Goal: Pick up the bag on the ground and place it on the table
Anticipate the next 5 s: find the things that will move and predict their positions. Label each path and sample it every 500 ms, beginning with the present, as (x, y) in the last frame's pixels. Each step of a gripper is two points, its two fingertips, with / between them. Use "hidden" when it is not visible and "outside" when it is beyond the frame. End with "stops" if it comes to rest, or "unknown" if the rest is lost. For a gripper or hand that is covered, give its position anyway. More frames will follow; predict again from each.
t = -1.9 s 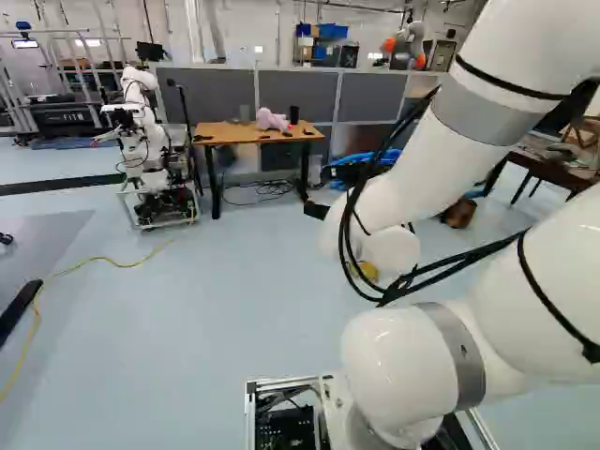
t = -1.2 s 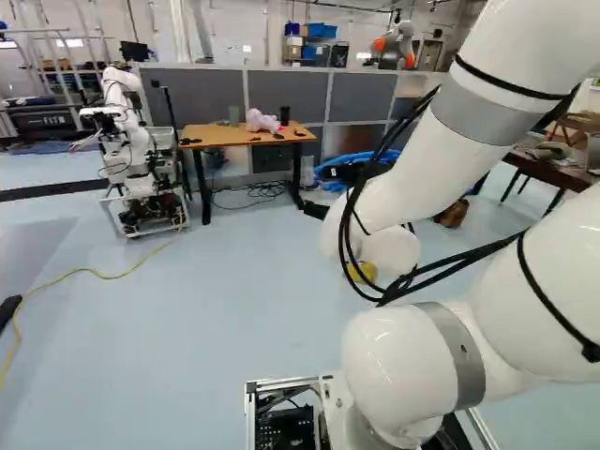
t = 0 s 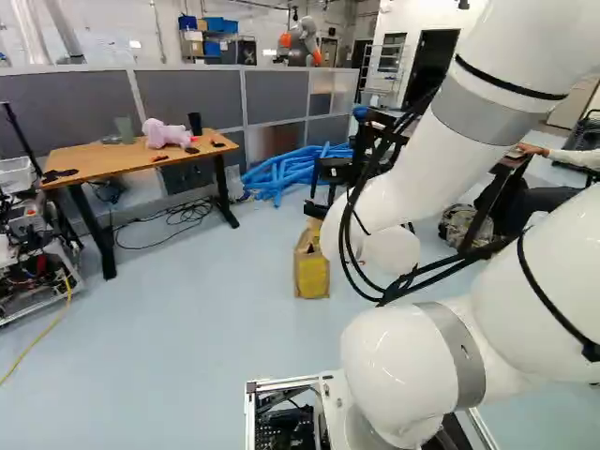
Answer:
tan and yellow tote bag: (312, 262) (304, 269) (305, 279) (307, 291) (308, 304) stops
black robot gripper: (326, 175)/(373, 175) (326, 175)/(373, 175) (326, 175)/(373, 175) (326, 175)/(373, 175) (326, 175)/(373, 175) (323, 171)/(368, 171) (320, 166)/(364, 166) (316, 170)/(357, 170) (312, 173)/(351, 173) (308, 178)/(345, 178) (306, 186)/(340, 186)

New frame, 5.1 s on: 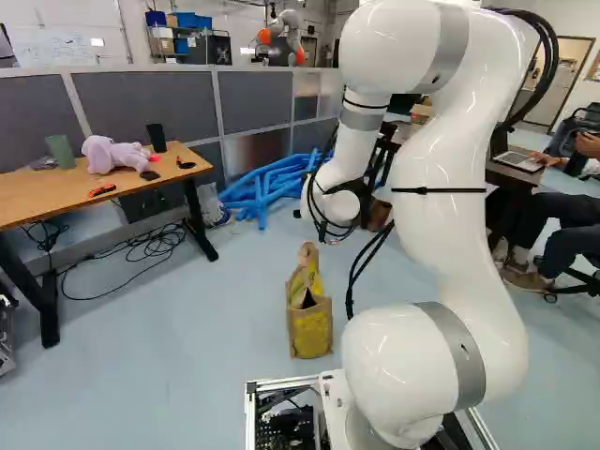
black robot gripper: (306, 188)/(339, 188) (304, 198)/(336, 198) (302, 209)/(333, 209) (300, 221)/(329, 221) (298, 233)/(326, 233) (296, 245)/(323, 245) (295, 256)/(321, 256) (293, 264)/(320, 264) (293, 272)/(319, 272) (292, 277)/(317, 277) (292, 279)/(316, 279)

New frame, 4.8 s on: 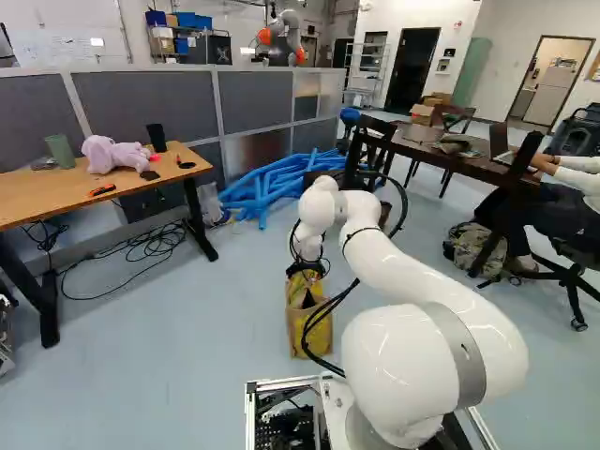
black robot gripper: (292, 278)/(317, 278) (293, 280)/(316, 280) (303, 283)/(307, 283) (303, 283)/(307, 283) (302, 281)/(307, 281) (301, 281)/(306, 281) (301, 282)/(306, 282) (301, 282)/(306, 282) (302, 278)/(307, 278) (303, 275)/(308, 275) (304, 272)/(309, 272)

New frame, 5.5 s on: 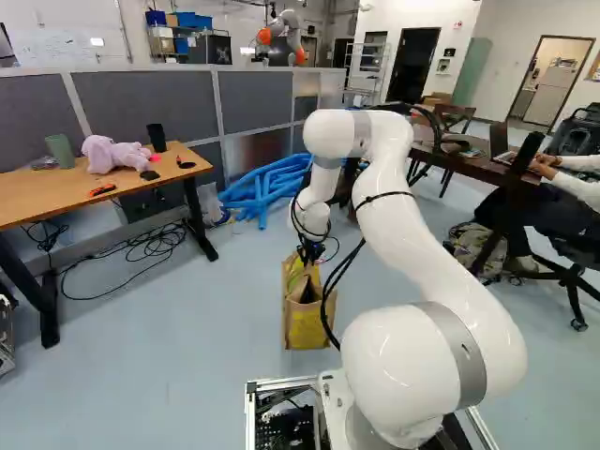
tan and yellow tote bag: (308, 299) (310, 298) (312, 296) (313, 295) (315, 292) (316, 290) (318, 288) (319, 286) (322, 283) (325, 278) (329, 269)
black robot gripper: (305, 267)/(309, 267) (306, 265)/(311, 265) (307, 262)/(312, 262) (308, 259)/(313, 259) (309, 255)/(314, 255) (311, 251)/(316, 251) (312, 247)/(317, 247) (314, 244)/(319, 244) (316, 238)/(321, 238) (319, 232)/(323, 232) (322, 223)/(328, 223)

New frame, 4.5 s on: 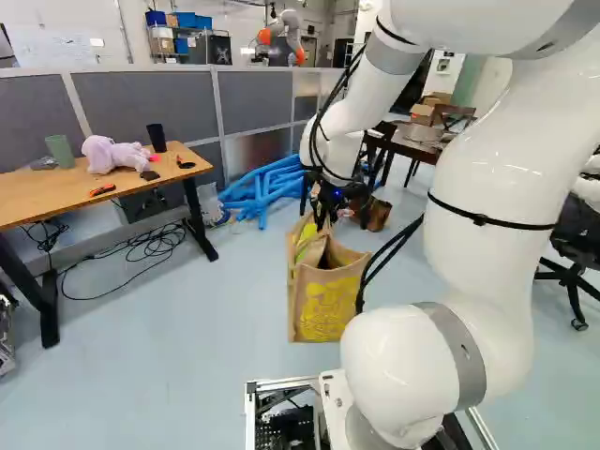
tan and yellow tote bag: (325, 278) (329, 269) (333, 261) (335, 251) (337, 244) stops
black robot gripper: (319, 232)/(323, 232) (322, 223)/(328, 223) (325, 214)/(331, 214) (327, 204)/(333, 204) (328, 196)/(333, 196) stops

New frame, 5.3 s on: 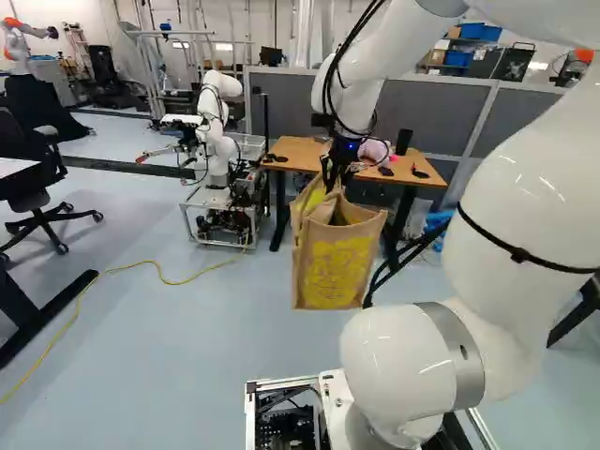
tan and yellow tote bag: (336, 242) (339, 242) (338, 242) (337, 242) (338, 242) (338, 238) (338, 229) (338, 217) (340, 208) (341, 199) (341, 199)
black robot gripper: (327, 193)/(333, 193) (327, 193)/(333, 193) (327, 193)/(333, 193) (327, 193)/(333, 193) (327, 193)/(333, 193) (327, 190)/(333, 190) (328, 181)/(333, 181) (328, 170)/(334, 170) (328, 159)/(334, 159) (329, 150)/(335, 150) (329, 150)/(335, 150)

